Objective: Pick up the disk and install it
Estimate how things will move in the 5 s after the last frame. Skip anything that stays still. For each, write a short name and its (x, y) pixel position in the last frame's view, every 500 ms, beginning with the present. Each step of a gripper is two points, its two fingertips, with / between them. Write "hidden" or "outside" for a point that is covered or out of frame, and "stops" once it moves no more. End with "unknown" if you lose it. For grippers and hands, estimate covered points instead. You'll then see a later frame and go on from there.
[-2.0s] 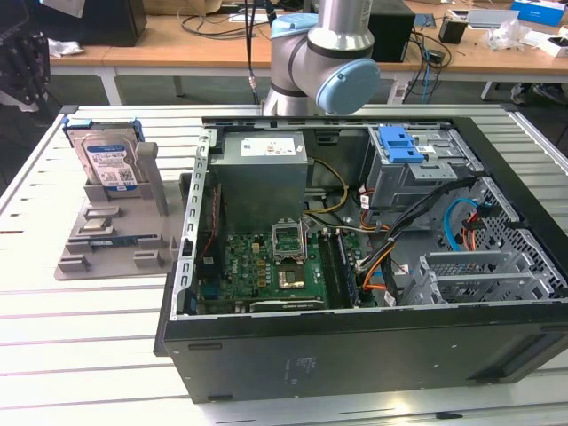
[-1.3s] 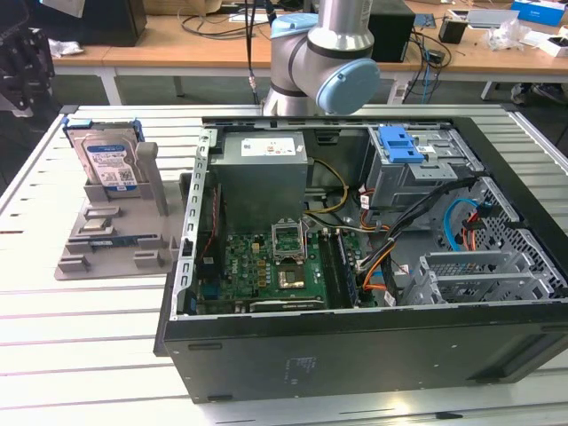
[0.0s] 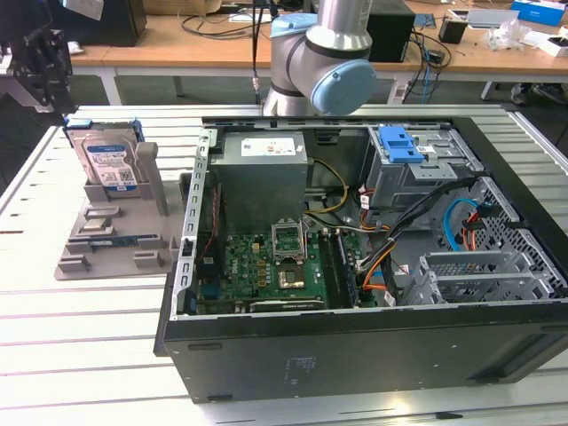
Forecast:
gripper: (69, 114)/(60, 127) (73, 118)/(65, 130) (79, 116)/(70, 129) (84, 116)/(76, 128) (88, 119)/(81, 130) (91, 124)/(85, 135) (94, 129)/(87, 141) (97, 139)/(91, 151) stops

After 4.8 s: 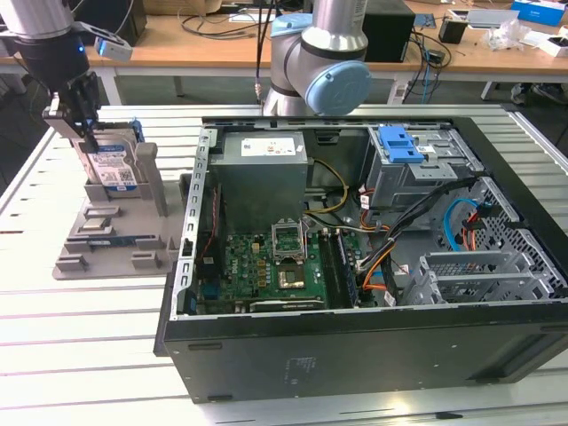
hard disk in blue caddy: (109, 159) (109, 159) (109, 159) (109, 159) (109, 158) (108, 157) (107, 153) (106, 146) (104, 143) (103, 140) (102, 137)
gripper: (98, 143)/(93, 153) (98, 143)/(93, 153) (98, 143)/(93, 153) (98, 144)/(93, 154) (98, 144)/(93, 154) (98, 143)/(93, 153) (94, 135)/(89, 145) (93, 130)/(87, 140) (91, 126)/(85, 136) (90, 123)/(84, 133) (88, 120)/(83, 130)

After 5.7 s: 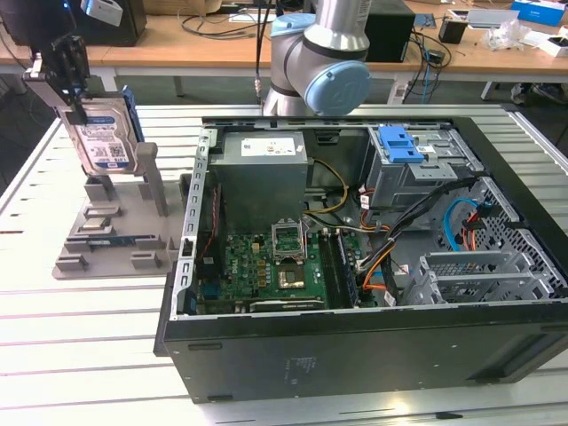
hard disk in blue caddy: (100, 132) (99, 128) (97, 123) (96, 119) (94, 114) (92, 110) (90, 104) (88, 96) (85, 86) (82, 76) (79, 66)
gripper: (86, 114)/(80, 124) (85, 111)/(79, 120) (83, 105)/(76, 115) (81, 101)/(74, 110) (79, 95)/(72, 105) (76, 90)/(70, 99) (74, 85)/(68, 94) (71, 77)/(64, 86) (66, 66)/(59, 75) (62, 54)/(54, 63) (57, 43)/(49, 51)

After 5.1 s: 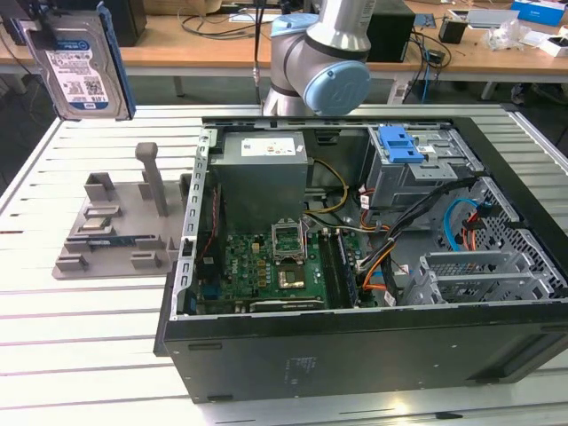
hard disk in blue caddy: (78, 64) (74, 52) (70, 39) (68, 33) (68, 33) (76, 33) (97, 33) (118, 33) (137, 33) (150, 33) (163, 33)
gripper: (56, 41)/(48, 49) (51, 28)/(42, 36) (45, 15)/(36, 22) (41, 5)/(32, 13) (41, 5)/(32, 13) (50, 5)/(41, 13) (71, 6)/(63, 13) (92, 6)/(85, 14) (115, 7)/(109, 14) (130, 7)/(124, 14) (144, 7)/(139, 15)

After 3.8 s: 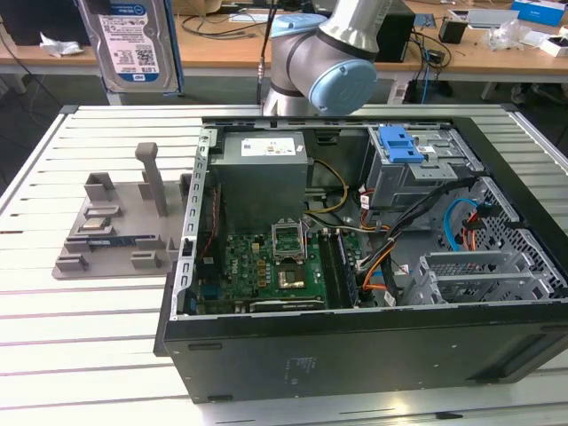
hard disk in blue caddy: (131, 33) (145, 33) (158, 33) (170, 33) (182, 33) (193, 34) (205, 34) (219, 34) (232, 34) (246, 34) (259, 35)
gripper: (106, 7)/(100, 14) (124, 7)/(119, 14) (137, 7)/(132, 15) (150, 8)/(146, 15) (161, 8)/(157, 16) (172, 9)/(169, 16) (187, 9)/(184, 17) (204, 10)/(202, 17) (218, 10)/(216, 18) (234, 11)/(233, 18) (243, 11)/(242, 19)

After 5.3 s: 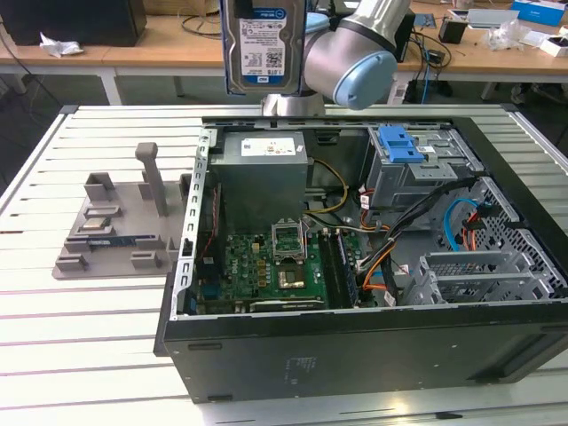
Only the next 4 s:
hard disk in blue caddy: (264, 35) (274, 35) (279, 36) (282, 37) (284, 41) (286, 44) (288, 47) (290, 49) (291, 51)
gripper: (249, 11)/(249, 19) (259, 12)/(260, 19) (264, 12)/(265, 20) (266, 14)/(267, 22) (268, 17)/(269, 25) (270, 21)/(271, 29) (272, 24)/(273, 32) stops

